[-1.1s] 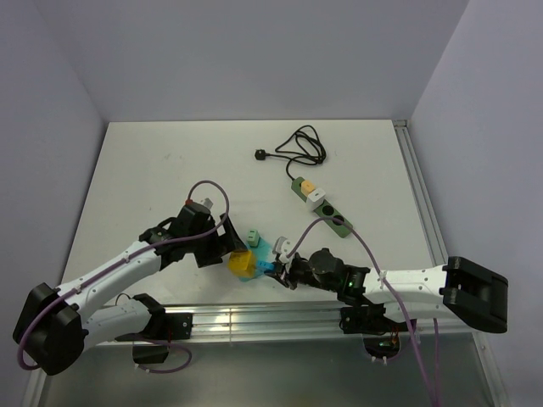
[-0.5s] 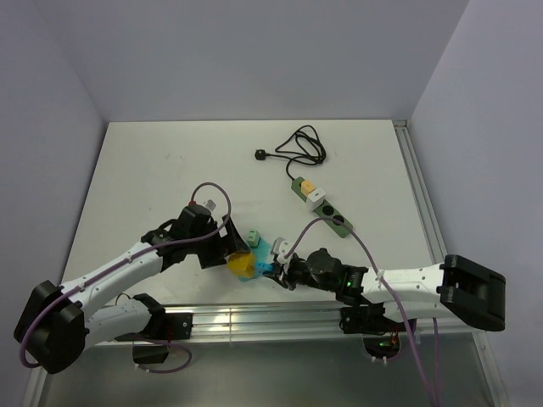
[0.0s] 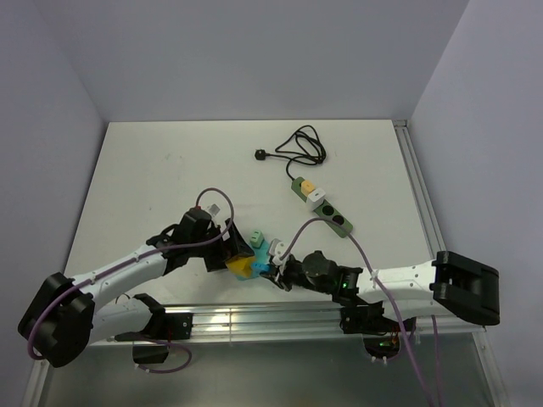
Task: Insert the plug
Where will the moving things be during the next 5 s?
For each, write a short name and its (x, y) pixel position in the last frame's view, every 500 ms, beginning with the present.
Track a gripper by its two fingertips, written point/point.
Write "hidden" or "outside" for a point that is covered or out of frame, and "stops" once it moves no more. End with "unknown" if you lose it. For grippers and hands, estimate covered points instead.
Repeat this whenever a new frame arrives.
blue plug: (261, 269) (260, 269) (258, 267) (257, 266) (258, 263) (260, 259) (262, 254) (261, 251) (257, 252) (259, 259) (262, 259)
teal triangular socket base: (260, 261) (260, 260) (260, 258) (261, 257) (262, 255) (262, 253) (263, 250) (263, 246) (262, 245) (262, 253) (263, 252)
yellow cube adapter: (240, 264) (241, 263) (241, 262) (241, 260) (242, 258) (243, 257) (244, 254) (244, 250) (243, 249) (243, 258) (243, 257)
small mint green adapter: (256, 239) (255, 237) (256, 236) (259, 235) (260, 233) (260, 231) (258, 227) (258, 224) (260, 224) (263, 230) (259, 230)
robot's left gripper: (233, 264)/(253, 253) (234, 263)/(252, 252) (236, 260)/(254, 250) (237, 257)/(254, 250) (238, 254)/(254, 247) (239, 252)/(255, 246) (240, 250)/(255, 244) (243, 248)/(259, 243) (241, 245)/(257, 241) (240, 256)/(258, 249) (225, 225)/(246, 216)
robot's right gripper: (260, 272)/(262, 268) (258, 273)/(260, 268) (256, 273)/(259, 268) (257, 270)/(259, 266) (257, 267)/(259, 262) (258, 264)/(260, 260) (261, 256)/(264, 252) (261, 256)/(264, 252) (257, 255)/(259, 251) (248, 264)/(263, 240) (259, 248)/(278, 225)

